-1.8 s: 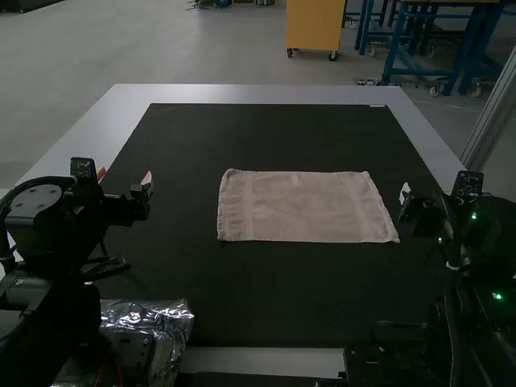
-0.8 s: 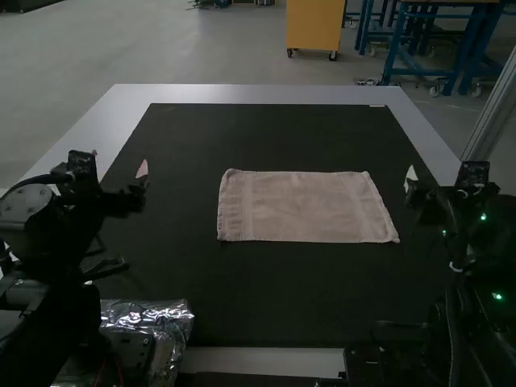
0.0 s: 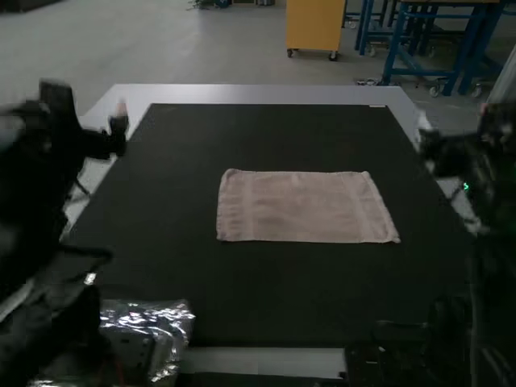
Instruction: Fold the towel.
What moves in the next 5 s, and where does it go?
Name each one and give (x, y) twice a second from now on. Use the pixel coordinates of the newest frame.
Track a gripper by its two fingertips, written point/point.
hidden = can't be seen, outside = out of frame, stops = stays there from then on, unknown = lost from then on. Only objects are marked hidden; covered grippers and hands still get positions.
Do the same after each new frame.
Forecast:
robot's left gripper: (67, 90)/(124, 100) (164, 151)/(198, 155) (197, 176)/(227, 177) (203, 183)/(232, 184) (205, 180)/(234, 182) (202, 178)/(231, 182) (203, 181)/(231, 185) (219, 183)/(219, 183) (220, 182)/(220, 182) (217, 174)/(217, 174) (214, 175)/(214, 175)
robot's right gripper: (427, 111)/(487, 100) (392, 166)/(430, 166) (384, 190)/(419, 189) (373, 187)/(405, 185) (366, 183)/(396, 181) (361, 182)/(389, 180) (357, 182)/(385, 179) (370, 182)/(370, 182) (364, 182)/(364, 182) (374, 167)/(374, 167) (388, 173)/(389, 173)

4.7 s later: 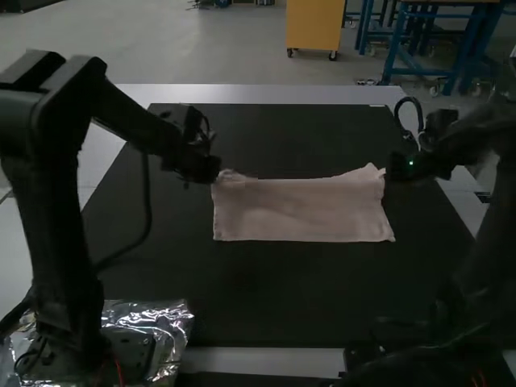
pink towel: (301, 208) (302, 211) (303, 216) (302, 222) (299, 225) (299, 225) (299, 225) (299, 224) (300, 224) (292, 223) (278, 221)
robot's left gripper: (214, 179)/(214, 179) (217, 178)/(217, 178) (209, 200)/(209, 200) (193, 220)/(213, 225) (188, 207)/(219, 212) (173, 197)/(205, 199) (174, 191)/(206, 193) (175, 189)/(207, 191) (172, 172)/(205, 176) (171, 170)/(204, 174) (167, 167)/(200, 171)
robot's right gripper: (381, 173)/(381, 173) (394, 181)/(394, 181) (395, 202)/(395, 202) (383, 224)/(398, 225) (379, 203)/(408, 205) (373, 210)/(401, 213) (376, 220)/(391, 221) (390, 226)/(390, 226) (368, 207)/(368, 207) (308, 199)/(308, 199) (269, 203)/(269, 203)

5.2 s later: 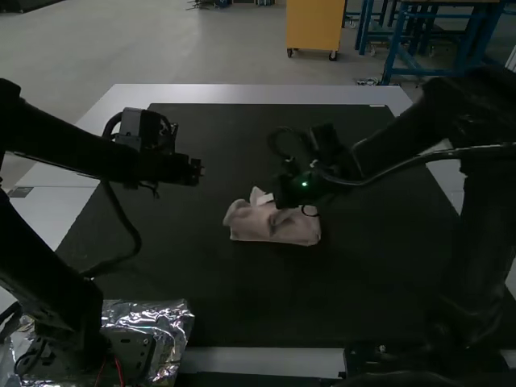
robot's left gripper: (167, 166)/(201, 170) (164, 165)/(197, 168) (163, 165)/(196, 168) (163, 164)/(196, 168) (162, 167)/(196, 171) (159, 129)/(194, 133) (117, 67)/(162, 75) (34, 26)/(100, 37) (12, 60)/(85, 71) (88, 135)/(139, 145) (99, 176)/(143, 176)
robot's right gripper: (259, 202)/(259, 202) (242, 199)/(254, 198) (254, 182)/(254, 182) (256, 209)/(256, 209) (255, 221)/(255, 221) (273, 102)/(296, 104) (387, 3)/(426, 5) (480, 6)/outside (487, 50)/outside (421, 142)/(473, 142) (410, 189)/(458, 189)

